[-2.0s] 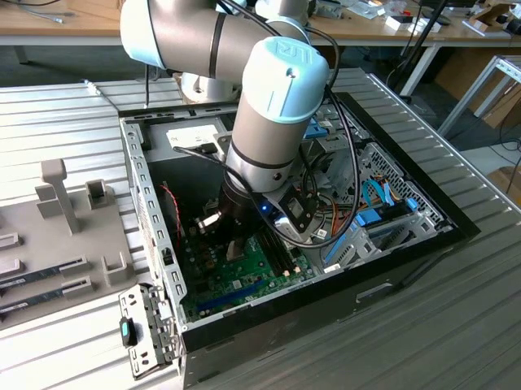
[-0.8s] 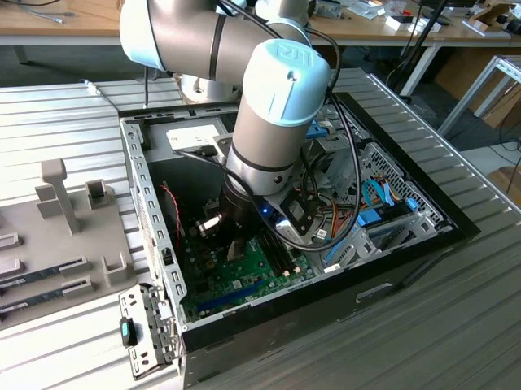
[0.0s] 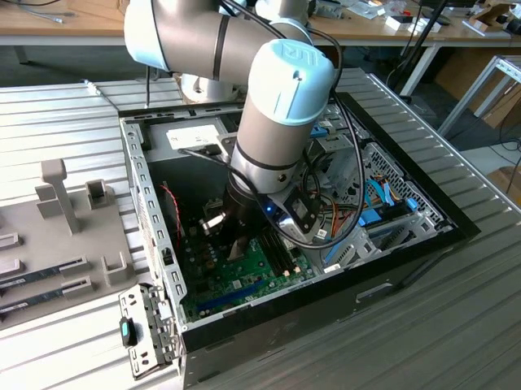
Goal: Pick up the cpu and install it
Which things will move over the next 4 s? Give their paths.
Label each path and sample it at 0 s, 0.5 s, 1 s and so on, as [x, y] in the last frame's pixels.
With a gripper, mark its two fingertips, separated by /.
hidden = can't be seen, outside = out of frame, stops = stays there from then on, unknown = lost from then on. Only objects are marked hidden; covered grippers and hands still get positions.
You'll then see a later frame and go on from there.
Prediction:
gripper: [243, 248]/[227, 254] [242, 247]/[227, 253] [243, 246]/[227, 252] [253, 241]/[237, 246] [255, 238]/[246, 241] [256, 236]/[256, 236] [257, 232]/[257, 232] stops

